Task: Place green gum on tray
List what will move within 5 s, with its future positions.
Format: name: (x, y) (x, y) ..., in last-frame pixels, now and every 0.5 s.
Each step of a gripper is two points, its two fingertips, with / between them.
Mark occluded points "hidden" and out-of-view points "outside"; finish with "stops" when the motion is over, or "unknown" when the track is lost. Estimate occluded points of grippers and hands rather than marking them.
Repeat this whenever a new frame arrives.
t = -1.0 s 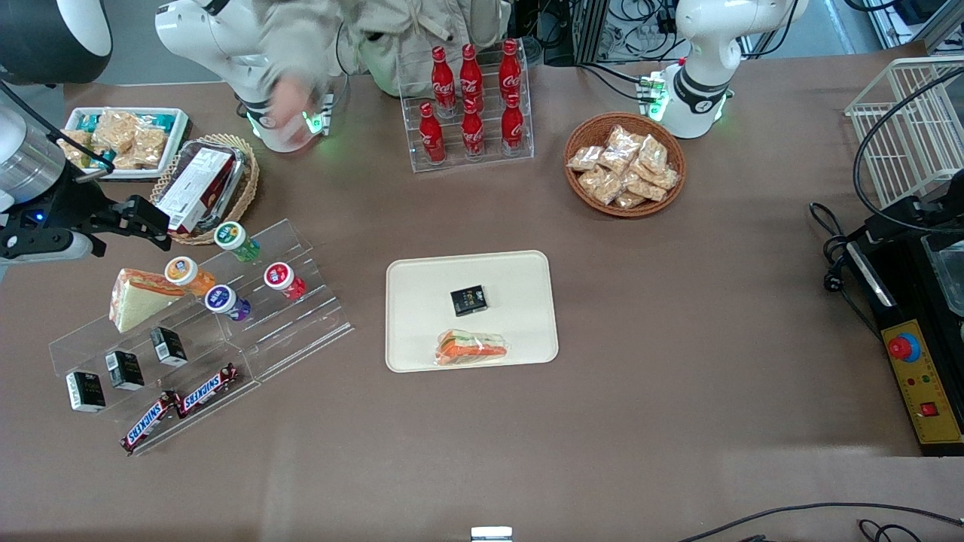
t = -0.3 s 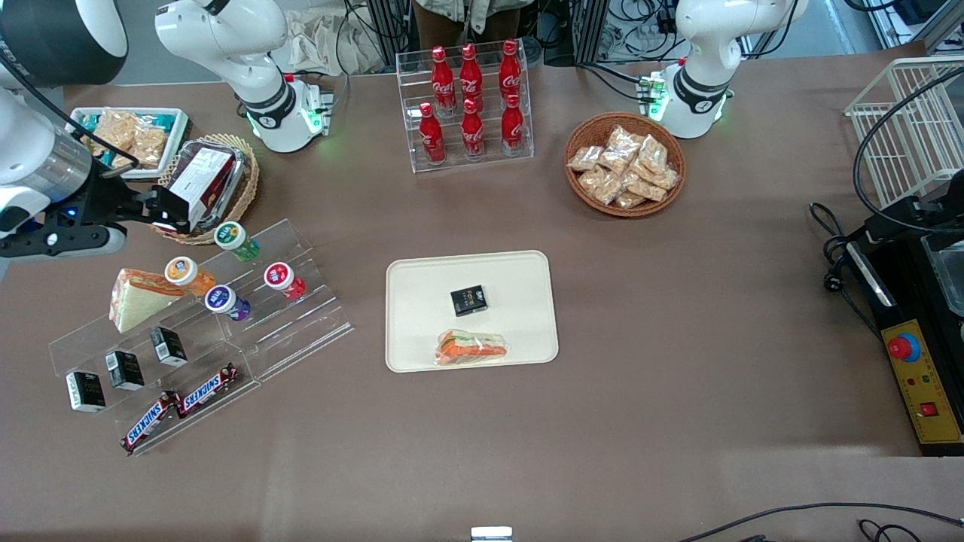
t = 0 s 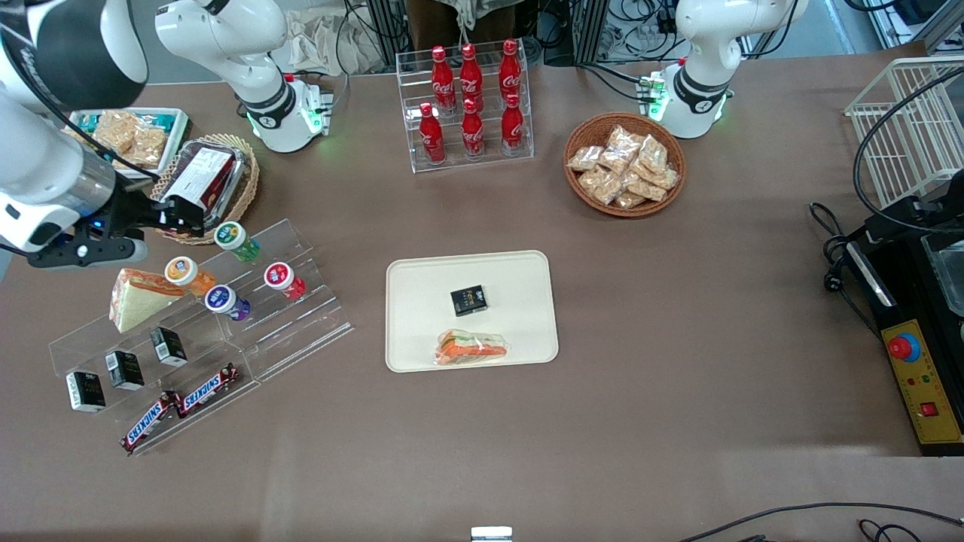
green gum bottle with white lid: (236, 241) (236, 241) (236, 241) (236, 241) (236, 241) (228, 238) (218, 233) (290, 221) (361, 209) (384, 235) (406, 260)
gripper: (147, 239)/(202, 232) (176, 244)/(225, 238) (186, 241)/(230, 236) (202, 241)/(244, 236) (214, 243)/(250, 240) (225, 244)/(250, 242) (198, 230)/(226, 227) (219, 192)/(250, 190) (344, 198)/(373, 203) (410, 249)/(434, 255) (413, 272)/(434, 279)

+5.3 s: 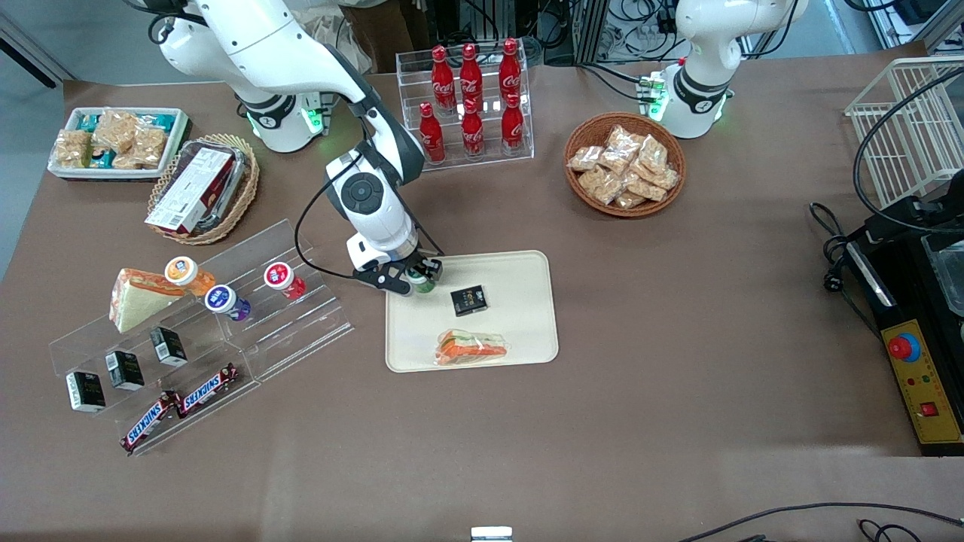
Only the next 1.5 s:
gripper: (412, 274)/(434, 280) (402, 272)/(436, 283) (403, 262)/(440, 273) (388, 215)/(434, 225)

